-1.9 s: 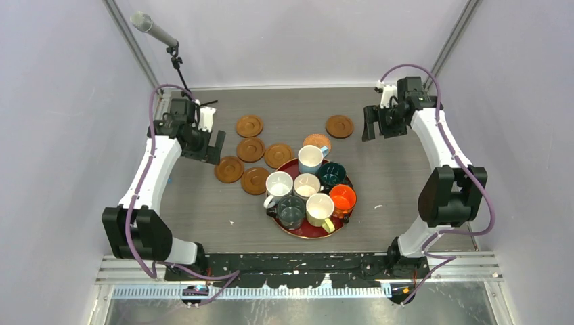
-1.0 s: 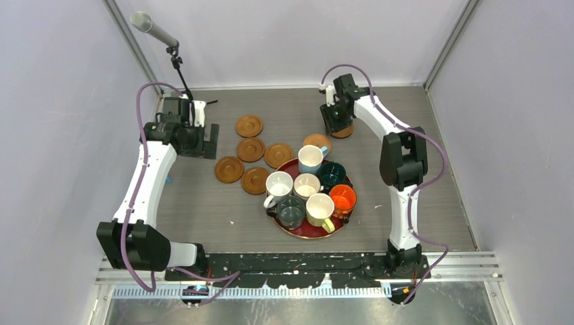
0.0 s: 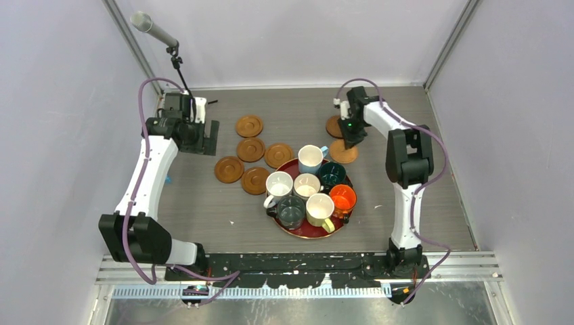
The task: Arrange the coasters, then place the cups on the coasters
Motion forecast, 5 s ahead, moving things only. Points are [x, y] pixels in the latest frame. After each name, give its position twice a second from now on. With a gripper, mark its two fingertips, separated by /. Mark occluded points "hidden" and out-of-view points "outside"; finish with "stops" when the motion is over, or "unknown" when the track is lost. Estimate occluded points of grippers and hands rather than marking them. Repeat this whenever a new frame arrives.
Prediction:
light orange woven coaster: [343, 152] [392, 145] [403, 137] [408, 135] stops
brown wooden coaster: [339, 127] [339, 127] [339, 127] [339, 127] [339, 127] [344, 127] [350, 128] [356, 129] [363, 133] [369, 137] [374, 138]
robot's left gripper: [186, 149]/[214, 152] [193, 143]/[220, 147] [190, 136]/[217, 142] [191, 136]/[217, 143] [208, 134]/[231, 142] [212, 133]/[234, 142] [213, 132]/[235, 142] [217, 133]/[239, 143] [223, 134]/[244, 145] stops
robot's right gripper: [347, 148]/[350, 147] [395, 142]/[398, 142] [408, 132]/[411, 131] [410, 127]/[416, 127] [365, 108]/[378, 104] [335, 119]/[347, 113] [339, 125]/[349, 120] [361, 131]/[367, 128] [375, 136]/[381, 134] [379, 142]/[384, 140] [387, 139]/[393, 137]

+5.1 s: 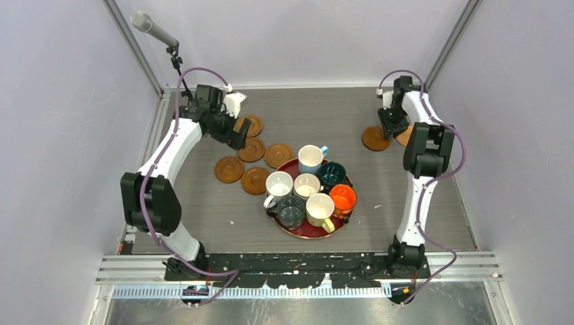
brown wooden coaster: [278, 155] [278, 155] [278, 155] [278, 155] [289, 151] [309, 142] [309, 141] [309, 141] [319, 141] [340, 141] [345, 140]
robot's left gripper: [225, 135]/[245, 146] [227, 137]/[247, 148] [247, 139]/[261, 150] [274, 138]/[282, 150] [288, 135]/[293, 144] [305, 128]/[314, 138] [272, 108]/[289, 118] [261, 115]/[279, 125] [259, 116]/[277, 126] stops
robot's right gripper: [386, 139]/[393, 137] [366, 133]/[375, 130] [318, 122]/[326, 118] [325, 127]/[334, 124] [334, 128]/[343, 125] [331, 127]/[343, 124] [315, 128]/[327, 123] [309, 140]/[321, 132] [324, 139]/[331, 135] [345, 139]/[351, 136] [351, 138]/[357, 134]

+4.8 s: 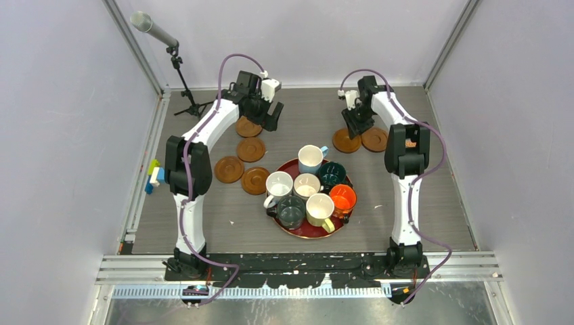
brown wooden coaster: [250, 149] [250, 149] [250, 149] [250, 149] [256, 148] [265, 146] [288, 142] [299, 140] stops
robot's left gripper: [259, 118]/[276, 128] [257, 119]/[275, 129] [247, 125]/[265, 133] [227, 140]/[246, 147] [232, 146]/[248, 151] [257, 140]/[265, 143] [286, 134]/[293, 137] [288, 134]/[299, 138] [274, 121]/[290, 127] [233, 110]/[250, 112] [236, 123]/[251, 126]
robot's right gripper: [352, 138]/[358, 135] [343, 136]/[350, 133] [340, 136]/[347, 132] [340, 133]/[350, 128] [345, 122]/[358, 118] [354, 115]/[369, 112] [360, 122]/[375, 120] [361, 123]/[376, 121] [359, 118]/[374, 116] [352, 116]/[367, 114] [350, 116]/[365, 114]

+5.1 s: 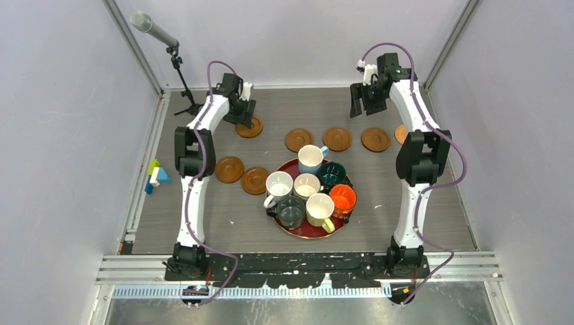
brown wooden coaster: [249, 126] [255, 132] [264, 143] stops
brown wooden coaster: [229, 169] [229, 169] [229, 169] [229, 169] [229, 169] [229, 167] [232, 159] [235, 148] stops
robot's left gripper: [237, 123]/[250, 126] [244, 128]/[252, 131] [255, 139]/[263, 142] [250, 141]/[264, 146] [224, 151]/[240, 158] [218, 158]/[232, 168] [224, 149]/[232, 154] [225, 139]/[233, 143] [220, 137]/[233, 143] [194, 129]/[205, 130] [199, 132]/[207, 132]

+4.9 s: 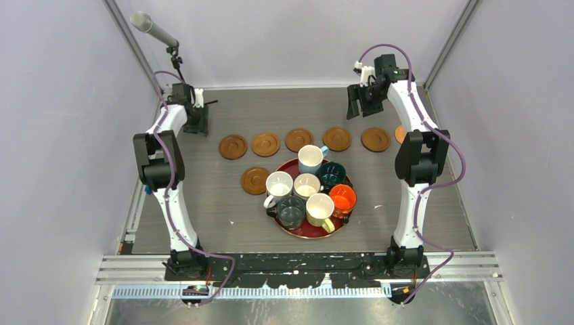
brown wooden coaster: [256, 180] [256, 180] [256, 180] [256, 180] [256, 180] [251, 180] [226, 179] [200, 177] [197, 159] [197, 150] [198, 151]
robot's left gripper: [198, 132]/[207, 132] [204, 130]/[210, 130] [205, 126]/[211, 125] [203, 125]/[217, 125] [238, 149]/[249, 160] [251, 164]/[260, 176] [241, 176]/[246, 184] [190, 171]/[198, 176] [184, 146]/[192, 149] [187, 145]/[196, 148] [181, 133]/[197, 138]

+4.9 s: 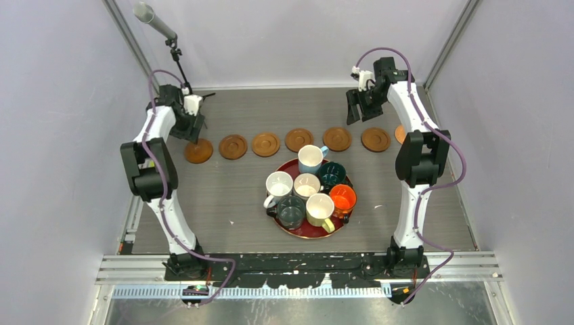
white and pale blue mug: [278, 187] [278, 187] [278, 187] [278, 187] [279, 185] [280, 183] [276, 179] [233, 152] [193, 129] [191, 130] [194, 139]
robot's left gripper: [183, 138]/[198, 142] [192, 134]/[210, 143] [248, 187]/[261, 201] [260, 191]/[272, 201] [264, 194]/[272, 200] [266, 197]/[269, 200] [260, 194]/[263, 196] [224, 161]/[228, 163] [185, 148]/[189, 148] [184, 146]/[188, 147] [186, 154]/[189, 155]
robot's right gripper: [347, 123]/[361, 120] [347, 127]/[360, 123] [354, 132]/[368, 128] [358, 137]/[373, 133] stops

